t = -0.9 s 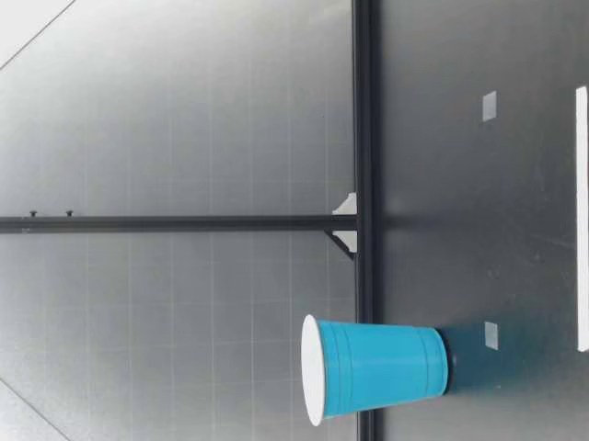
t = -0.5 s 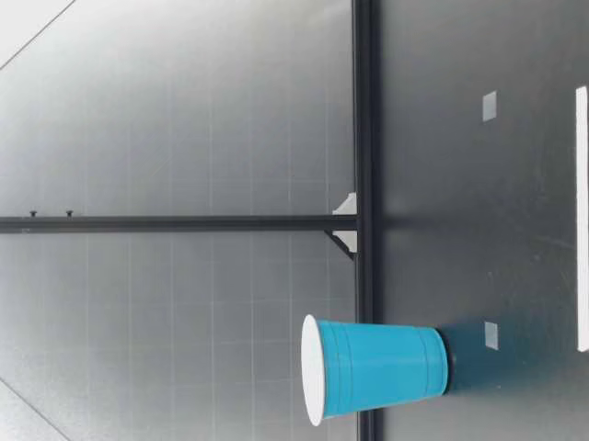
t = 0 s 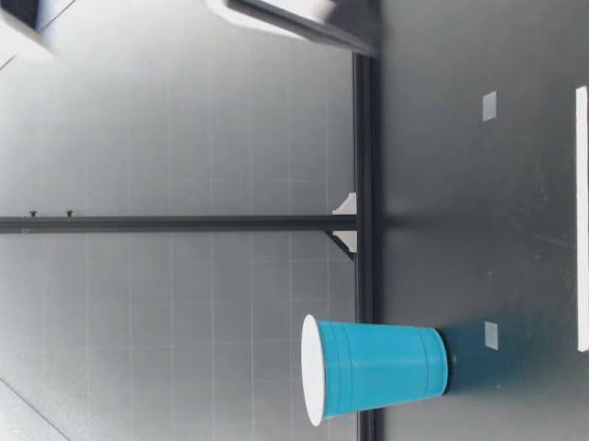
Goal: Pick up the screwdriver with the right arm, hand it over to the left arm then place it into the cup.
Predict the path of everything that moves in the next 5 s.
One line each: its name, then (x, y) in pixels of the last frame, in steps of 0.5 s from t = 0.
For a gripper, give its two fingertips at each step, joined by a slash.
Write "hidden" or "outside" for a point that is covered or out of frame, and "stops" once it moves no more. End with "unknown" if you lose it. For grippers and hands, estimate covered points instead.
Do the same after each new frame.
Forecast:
yellow-handled screwdriver: hidden hidden hidden hidden (572, 125) (307, 207) (220, 249) (194, 277) (177, 306) (198, 340) (225, 372)
right gripper: (379, 53)/(379, 29) (569, 94)/(585, 77) outside outside (585, 107)/(572, 119) (318, 207)/(319, 205) (231, 255)/(236, 248) (205, 284)/(211, 276) (181, 305)/(190, 293) (140, 261)/(166, 248) (45, 134)/(85, 142)
left gripper: outside outside outside outside outside (98, 397)/(125, 371) (94, 372)/(115, 353) (88, 342)/(103, 331) (87, 321)/(97, 318) (115, 345)/(122, 343) (164, 374)/(168, 372)

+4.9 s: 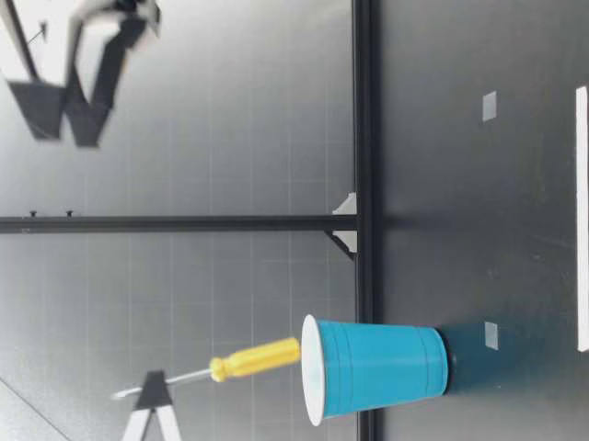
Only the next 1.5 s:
yellow-handled screwdriver: (215, 370) (261, 379) (305, 385) (348, 391)
right gripper: (47, 139)/(87, 146) (35, 115)/(76, 126) (48, 118)/(87, 128) (60, 122)/(97, 131)
left gripper: (154, 374)/(158, 372) (205, 376)/(209, 374) (171, 367)/(177, 364) (137, 358)/(145, 354)

